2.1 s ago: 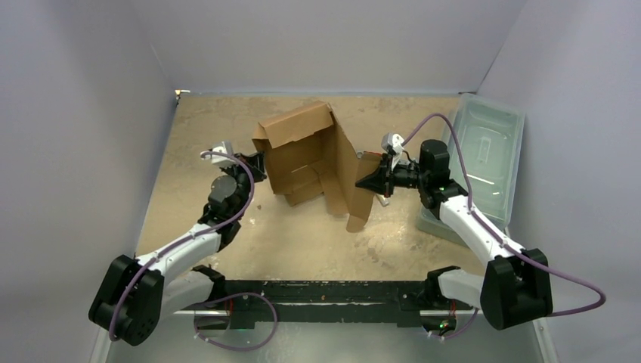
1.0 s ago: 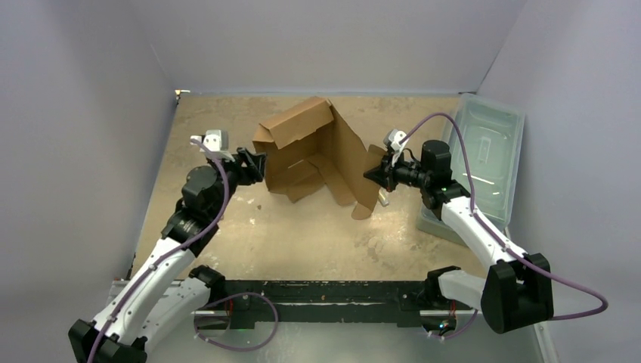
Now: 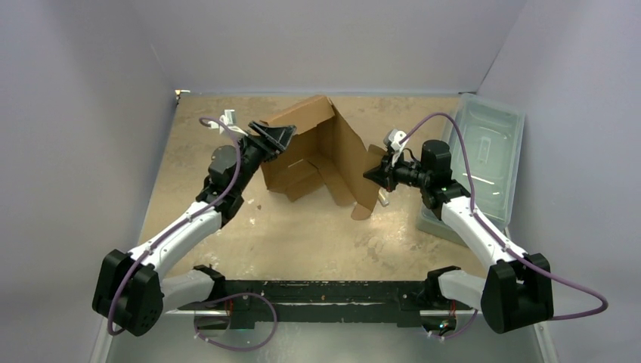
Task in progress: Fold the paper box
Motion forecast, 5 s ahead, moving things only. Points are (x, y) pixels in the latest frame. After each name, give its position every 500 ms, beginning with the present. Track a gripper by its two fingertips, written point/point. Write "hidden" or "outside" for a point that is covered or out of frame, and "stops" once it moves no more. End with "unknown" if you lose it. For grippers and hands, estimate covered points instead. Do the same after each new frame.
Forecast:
robot's left gripper: (285, 132)/(294, 126) (282, 108)/(285, 100) (261, 112)/(264, 101) (252, 127)/(268, 123) (239, 163)/(259, 163) (245, 151)/(256, 151) (252, 134)/(253, 134) (271, 136)/(272, 137) (250, 135)/(252, 135) (250, 141)/(251, 141) (251, 144)/(253, 144)
robot's right gripper: (363, 174)/(363, 173) (363, 174)/(363, 174) (361, 179)/(361, 178) (362, 177)/(362, 177) (362, 177)/(362, 177) (362, 177)/(362, 177) (361, 178)/(361, 177) (356, 185)/(356, 185) (357, 187)/(357, 187) (365, 178)/(371, 166) (368, 158)/(368, 158)

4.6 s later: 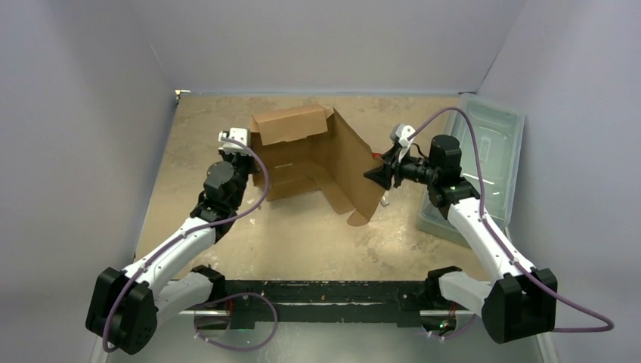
brown cardboard box: (316, 160) (319, 159) (323, 158) (326, 157) (325, 155) stops
robot's left gripper: (250, 141)/(251, 141) (253, 144)/(254, 144) (268, 142)/(269, 142) (272, 143)/(273, 143) (268, 147)/(277, 148) (261, 150)/(279, 153) (252, 162)/(260, 162) (261, 150)/(262, 150) (277, 136)/(278, 136) (270, 137)/(272, 137) (261, 147)/(263, 147)
robot's right gripper: (364, 173)/(370, 162) (367, 159)/(367, 159) (357, 172)/(357, 171) (362, 167)/(362, 167) (365, 164)/(365, 164) (366, 162)/(367, 162) stops

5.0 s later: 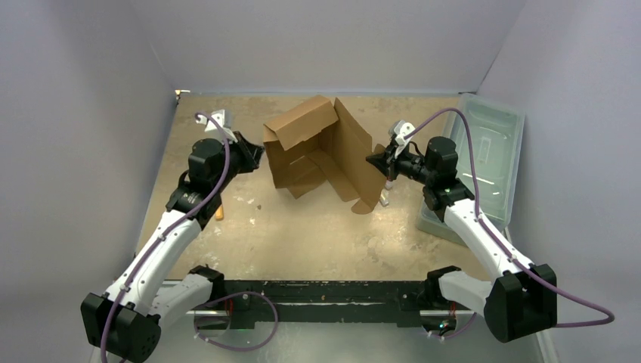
brown cardboard box: (325, 151) (325, 151) (327, 152) (327, 152) (328, 152) (330, 152) (332, 152) (335, 151) (341, 149) (347, 149) (349, 149)
robot's left gripper: (260, 147)/(262, 147) (259, 142)/(260, 141) (269, 140)/(270, 140) (267, 144)/(268, 143) (267, 144)/(268, 144) (269, 142)/(270, 142) (270, 140)/(272, 139) (275, 137)/(276, 137) (286, 135)/(286, 135) (291, 130)/(291, 129) (290, 130)/(291, 129)
robot's right gripper: (366, 158)/(366, 157) (366, 158)/(366, 157) (365, 160)/(365, 159) (367, 169)/(378, 153) (371, 148)/(387, 113) (316, 148)/(311, 111) (310, 133)/(301, 103) (309, 134)/(300, 107) (306, 133)/(299, 109) (307, 137)/(298, 109) (324, 122)/(319, 87)

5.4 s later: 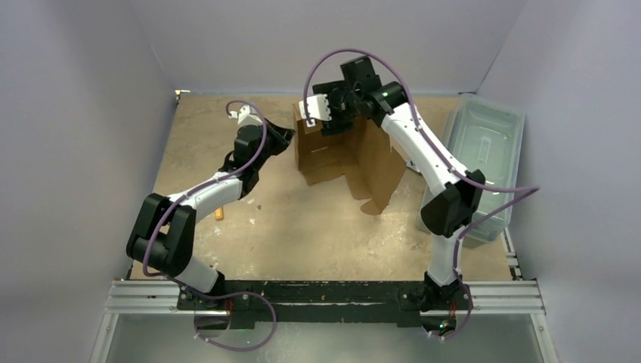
brown cardboard box: (351, 149) (354, 149) (354, 153) (356, 166) (363, 180) (369, 192) (368, 198) (367, 202) stops
robot's left gripper: (293, 131)/(294, 130) (301, 127)/(302, 127) (300, 125)/(302, 124) (246, 124)/(260, 122) (231, 173)/(247, 169) (250, 192)/(265, 189) (270, 192)/(284, 195) (280, 186)/(291, 192) (286, 189)/(293, 193) (286, 191)/(291, 194) (250, 177)/(264, 178)
robot's right gripper: (331, 122)/(326, 95) (329, 111)/(327, 102) (329, 105)/(328, 103) (314, 114)/(313, 112) (308, 164)/(308, 163) (313, 176)/(313, 176) (310, 186)/(310, 185) (307, 188)/(306, 187) (307, 188)/(306, 188) (307, 191)/(306, 190) (310, 194)/(308, 190)

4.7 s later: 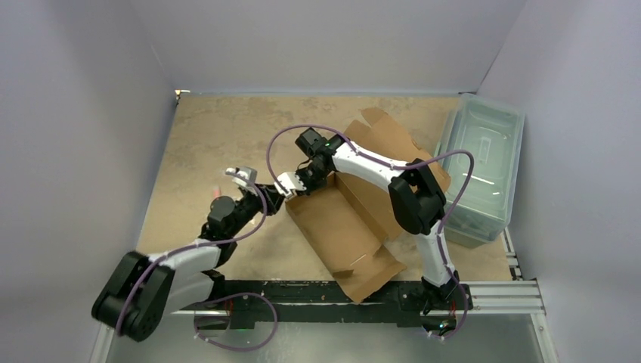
brown cardboard box: (366, 204) (366, 204) (362, 203) (359, 203) (359, 203) (360, 191) (315, 173) (292, 176) (287, 181) stops
robot's left gripper: (278, 185)/(287, 189) (234, 174)/(249, 172) (239, 182)/(255, 180) (250, 178)/(271, 180) (299, 175)/(314, 184) (308, 187)/(309, 188) (265, 182)/(267, 182) (249, 210)/(250, 210) (238, 204)/(254, 196) (267, 188)/(285, 186) (287, 163)/(305, 170)
robot's right gripper: (307, 192)/(306, 190) (311, 195)/(310, 194) (303, 196)/(293, 182) (316, 175)/(308, 152) (366, 205)/(368, 168) (366, 203)/(367, 167) (366, 200)/(370, 165) (360, 180)/(376, 158) (351, 172)/(370, 157) (348, 173)/(362, 164) (349, 174)/(359, 168)

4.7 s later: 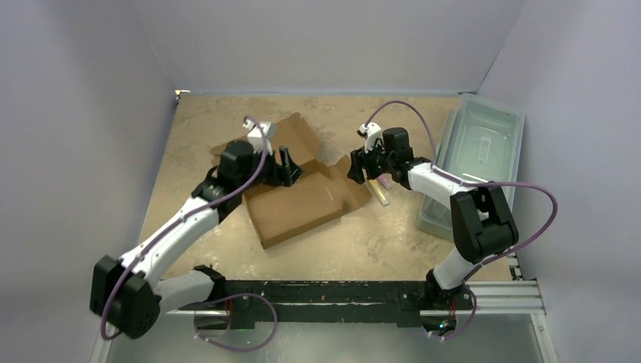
robot's left gripper: (284, 167)/(302, 170) (282, 164)/(300, 171) (288, 167)/(304, 175) (289, 171)/(304, 178) (271, 175)/(290, 178) (244, 206)/(262, 194) (234, 223)/(253, 205) (236, 204)/(246, 189) (239, 195)/(239, 194) (236, 184)/(237, 183) (243, 179)/(244, 178)
robot's right gripper: (348, 174)/(362, 166) (350, 174)/(355, 171) (350, 173)/(350, 173) (339, 168)/(340, 168) (341, 163)/(341, 162) (344, 161)/(344, 161) (345, 160)/(346, 160) (344, 161)/(344, 161) (343, 162)/(344, 162) (341, 164)/(341, 164) (336, 171)/(336, 171)

